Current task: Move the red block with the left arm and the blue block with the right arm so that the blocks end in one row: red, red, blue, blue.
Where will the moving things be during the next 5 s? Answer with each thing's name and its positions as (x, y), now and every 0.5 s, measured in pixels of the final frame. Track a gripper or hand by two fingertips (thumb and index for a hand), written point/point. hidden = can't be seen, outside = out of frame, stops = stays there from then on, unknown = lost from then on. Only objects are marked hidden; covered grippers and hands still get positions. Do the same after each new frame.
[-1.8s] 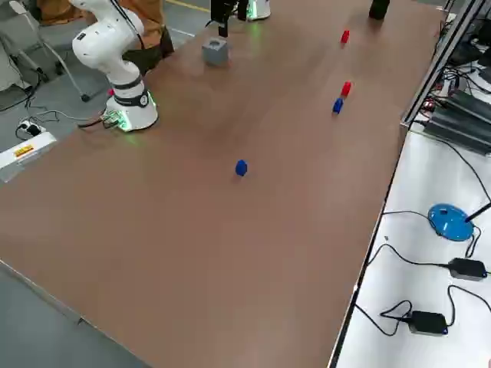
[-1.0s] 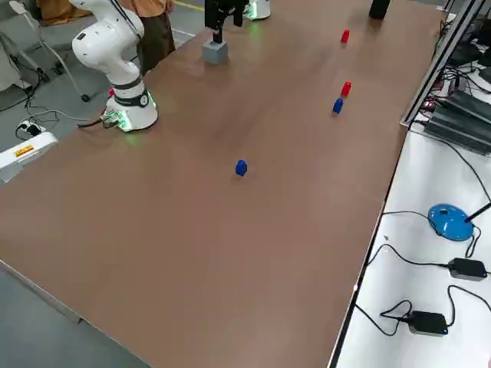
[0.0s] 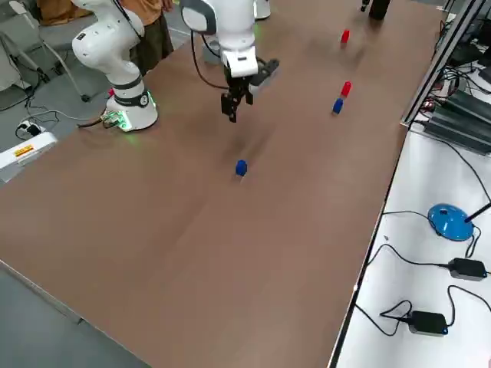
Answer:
blue block: (241, 168) (241, 168) (241, 169) (241, 168) (241, 168) (242, 168) (243, 167) (248, 165) (259, 159) (272, 154) (285, 148)
red block: (345, 36) (345, 36) (345, 36) (346, 37) (347, 37) (349, 40) (353, 47) (356, 55) (357, 63) (358, 68) (360, 70)
left gripper: (232, 121)/(250, 104) (236, 147)/(247, 137) (238, 167)/(244, 163) (238, 168)/(244, 163) (237, 168)/(244, 164) (238, 168)/(245, 164) (240, 167)/(246, 163) (246, 164)/(251, 160) (257, 159)/(263, 155) (269, 153)/(275, 149) (282, 147)/(288, 143)
right gripper: (362, 11)/(366, 7) (353, 23)/(357, 20) (346, 33)/(349, 30) (347, 34)/(350, 31) (347, 34)/(350, 31) (349, 37)/(352, 34) (353, 44)/(357, 41) (356, 52)/(359, 49) (356, 60)/(360, 57) (358, 65)/(361, 62) (360, 67)/(363, 64)

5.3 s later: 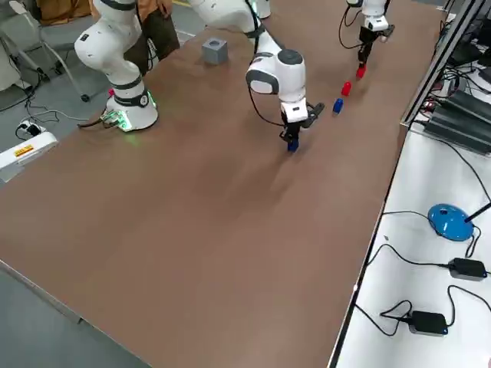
blue block: (292, 144) (304, 139) (313, 134) (318, 130) (320, 127) (322, 127) stops
left gripper: (290, 143)/(295, 140) (301, 138)/(307, 134) (311, 132)/(316, 129) (316, 128)/(321, 124) (318, 125)/(323, 122) (320, 125)/(325, 121) (321, 124)/(327, 121) (322, 123)/(330, 118) (322, 121)/(333, 115) (321, 120)/(336, 111) (325, 102)/(339, 88)
human hand: (162, 13)/(166, 18) outside outside outside outside outside outside outside outside (155, 29)/(160, 35) (143, 25)/(146, 30)

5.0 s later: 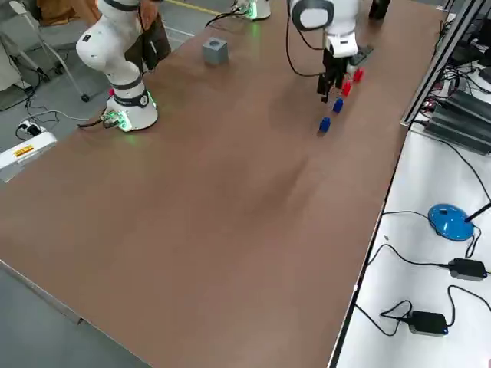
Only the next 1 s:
left gripper: (325, 102)/(339, 88) (274, 76)/(291, 59) (234, 54)/(253, 36)

